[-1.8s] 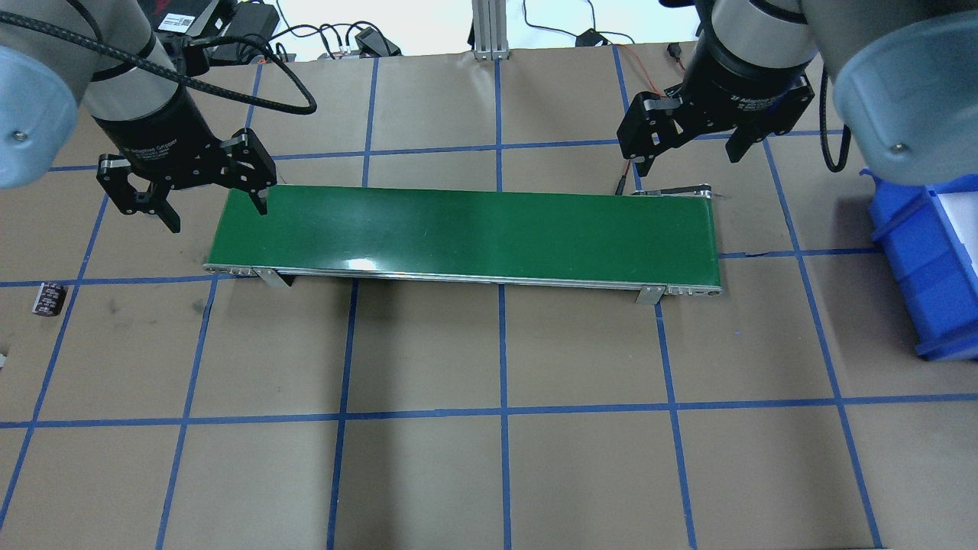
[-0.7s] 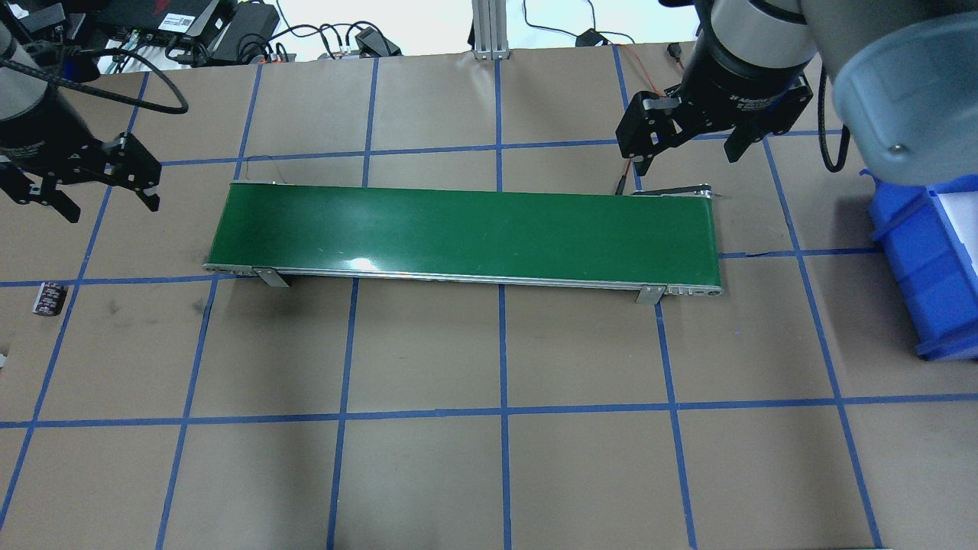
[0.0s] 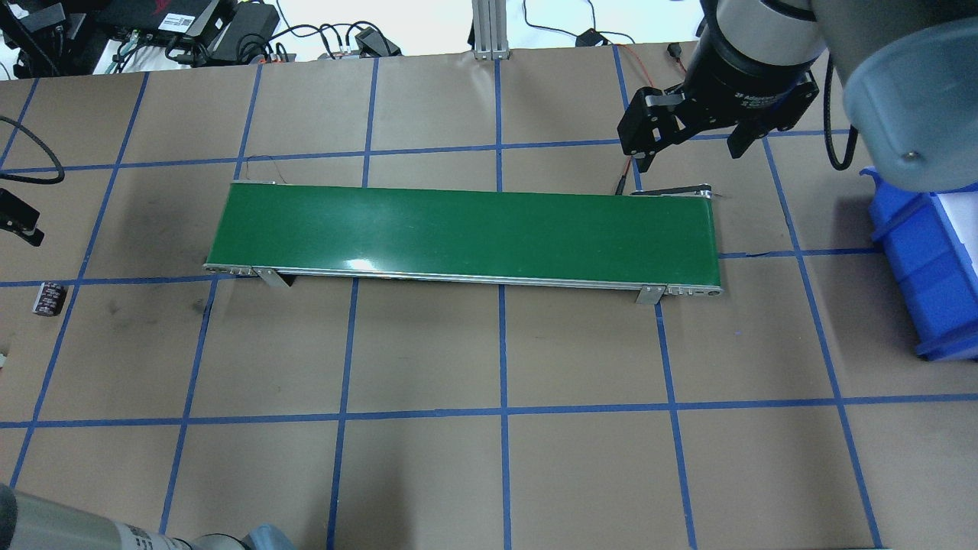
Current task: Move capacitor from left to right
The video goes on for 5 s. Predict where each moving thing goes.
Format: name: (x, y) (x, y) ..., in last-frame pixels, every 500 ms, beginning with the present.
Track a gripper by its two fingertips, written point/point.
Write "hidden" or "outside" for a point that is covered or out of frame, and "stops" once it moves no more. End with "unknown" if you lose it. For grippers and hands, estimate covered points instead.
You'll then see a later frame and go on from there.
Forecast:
small black cylindrical capacitor: (49, 299) (49, 299) (49, 299) (49, 299) (49, 299) (49, 299) (49, 299) (46, 300) (29, 295) (49, 249) (148, 228)
robot's left gripper: outside/(37, 242) outside/(38, 272) (7, 281)/(58, 283) (17, 286)/(64, 288) (23, 289)/(65, 290) (30, 292)/(69, 293) (35, 293)/(68, 294) (44, 295)/(62, 295) (17, 291)/(37, 291) (39, 243)/(62, 243) (144, 215)/(165, 214)

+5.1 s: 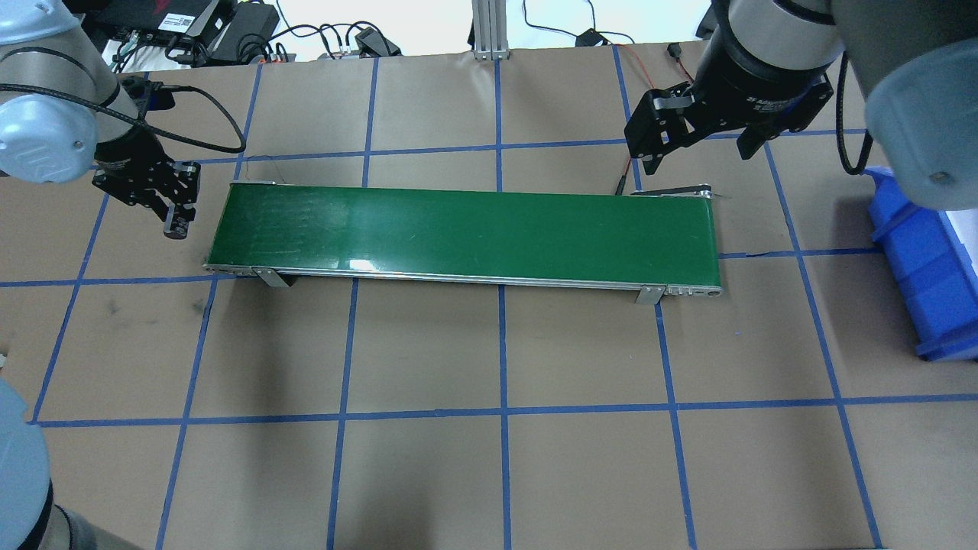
small black cylindrical capacitor: (177, 223) (225, 225) (239, 225) (262, 225) (286, 226) (312, 227) (337, 228) (364, 229) (390, 229) (412, 231) (437, 231)
robot's left gripper: (167, 215)/(188, 214) (215, 219)/(235, 217) (233, 219)/(252, 218) (234, 213)/(272, 212) (238, 200)/(298, 198) (238, 178)/(311, 178) (232, 179)/(310, 174) (233, 178)/(313, 172) (233, 178)/(313, 172) (233, 176)/(313, 170) (243, 175)/(322, 167)
robot's right gripper: (653, 159)/(736, 148) (651, 157)/(734, 147) (647, 159)/(728, 148) (646, 154)/(716, 148) (641, 194)/(700, 199) (634, 208)/(689, 213) (631, 218)/(685, 222) stops

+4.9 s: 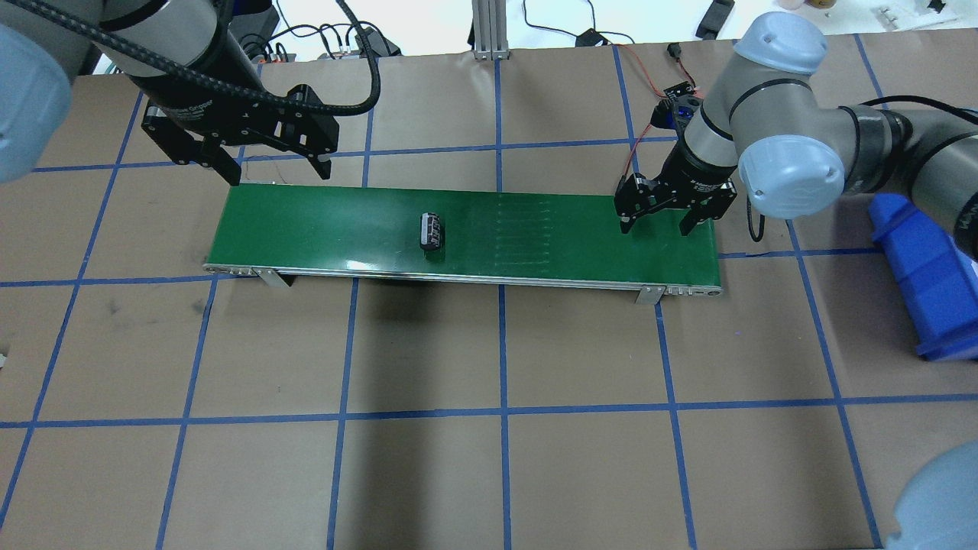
small black cylindrical capacitor: (431, 231) (461, 232) (491, 234) (519, 235) (548, 235) (576, 238) (604, 239) (634, 236) (720, 189) (882, 176) (943, 208)
robot's right gripper: (632, 225)/(686, 228) (629, 228)/(681, 231) (629, 229)/(681, 233) (622, 229)/(675, 234) (598, 229)/(652, 235) (586, 235)/(638, 242) (594, 241)/(641, 245) (628, 242)/(649, 242) (703, 197)/(725, 195) (863, 184)/(885, 178) outside

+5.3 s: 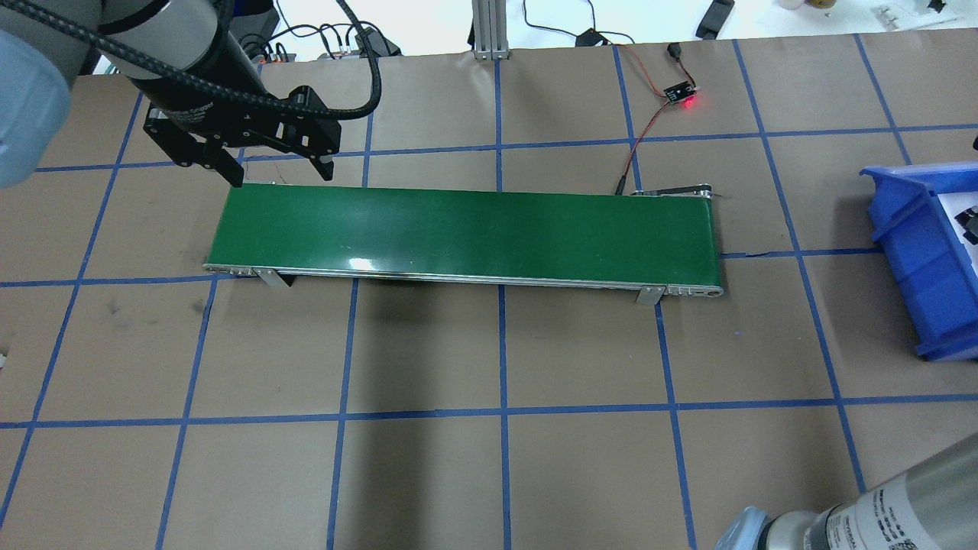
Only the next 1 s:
robot's right gripper: (976, 237)/outside (972, 249)/outside (942, 205)/outside

